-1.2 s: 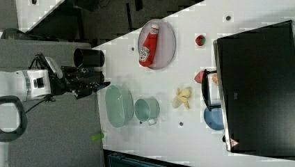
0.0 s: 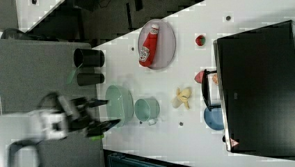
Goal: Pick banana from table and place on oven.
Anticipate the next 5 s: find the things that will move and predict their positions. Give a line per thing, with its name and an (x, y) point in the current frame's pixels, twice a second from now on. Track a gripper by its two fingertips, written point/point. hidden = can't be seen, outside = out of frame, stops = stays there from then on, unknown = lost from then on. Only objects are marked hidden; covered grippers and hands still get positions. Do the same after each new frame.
yellow plush peeled banana: (182, 98) (182, 98) (182, 98) (182, 98) (177, 97) (168, 97) (141, 97) (133, 99) (154, 100) (182, 102) (220, 105)
black two-finger robot gripper: (109, 101)/(121, 120) (145, 98)/(156, 114) (165, 96)/(175, 111) (178, 95)/(188, 108) (178, 96)/(183, 100) (168, 96)/(172, 99) (140, 95)/(146, 99) (131, 96)/(138, 101) (153, 98)/(160, 104) (181, 100)/(188, 107) (222, 103)/(227, 108)

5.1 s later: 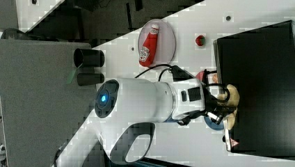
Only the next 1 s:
yellow plush peeled banana: (229, 105) (235, 99) (240, 94)
black two-finger robot gripper: (231, 104)/(237, 108) (211, 95)/(225, 104) (192, 86)/(214, 100)

